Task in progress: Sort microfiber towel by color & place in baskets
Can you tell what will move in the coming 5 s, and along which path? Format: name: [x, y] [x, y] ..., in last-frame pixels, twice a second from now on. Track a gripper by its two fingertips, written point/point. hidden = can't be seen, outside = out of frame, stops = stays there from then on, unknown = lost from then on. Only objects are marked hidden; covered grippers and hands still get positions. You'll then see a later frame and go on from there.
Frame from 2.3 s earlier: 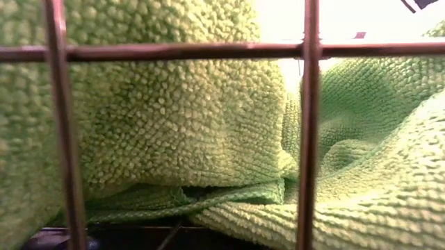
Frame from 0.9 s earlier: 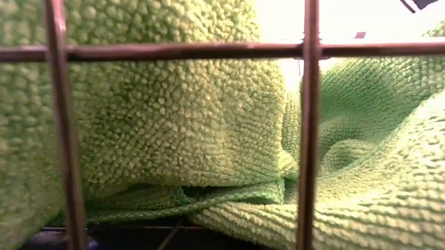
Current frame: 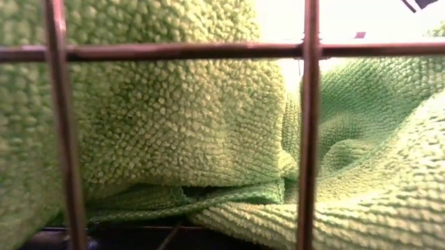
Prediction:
black robot gripper: outside outside outside [339, 23]/[318, 19] [400, 38]/[379, 38] outside outside outside outside outside outside

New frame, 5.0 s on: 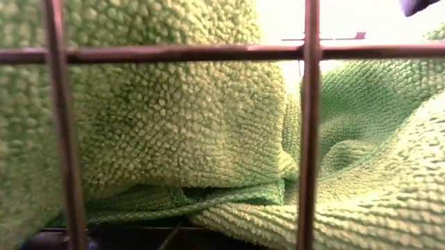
green microfiber towel: hidden [386, 35] [309, 39] [290, 34] [279, 37] [269, 40] [266, 39] [263, 38] [277, 33] [292, 27] [298, 25]
black robot gripper: outside [396, 3]/[389, 3] [319, 5]/[312, 3] [289, 1]/[282, 0] outside [267, 2]/[260, 0] [262, 3]/[255, 1] [257, 3]/[250, 1] [250, 12]/[243, 9] [243, 21]/[236, 18] [240, 25]/[233, 22]

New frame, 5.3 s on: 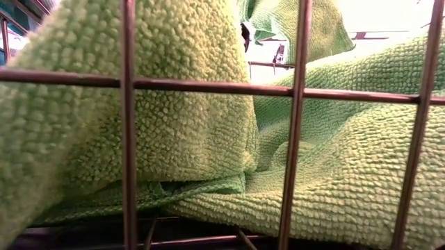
green microfiber towel: [298, 25] [298, 25] [298, 25] hidden hidden hidden hidden [240, 31] [237, 31] [246, 31] [300, 32]
black robot gripper: [240, 26]/[233, 22] [240, 26]/[233, 22] [240, 24]/[233, 21] [261, 13]/[257, 10] [274, 8]/[272, 3] [274, 8]/[272, 3] [275, 11]/[274, 4] [279, 18]/[279, 6] [278, 23]/[279, 10] [275, 26]/[277, 14] outside

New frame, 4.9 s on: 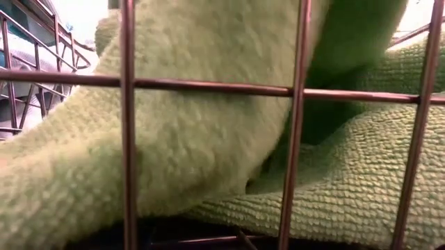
green microfiber towel: [299, 31] [303, 33] [306, 33] [309, 32] [257, 24] [174, 17] stops
wire basket with green towels: [216, 138] [216, 138] [216, 138] [218, 135] [225, 131] [229, 128] stops

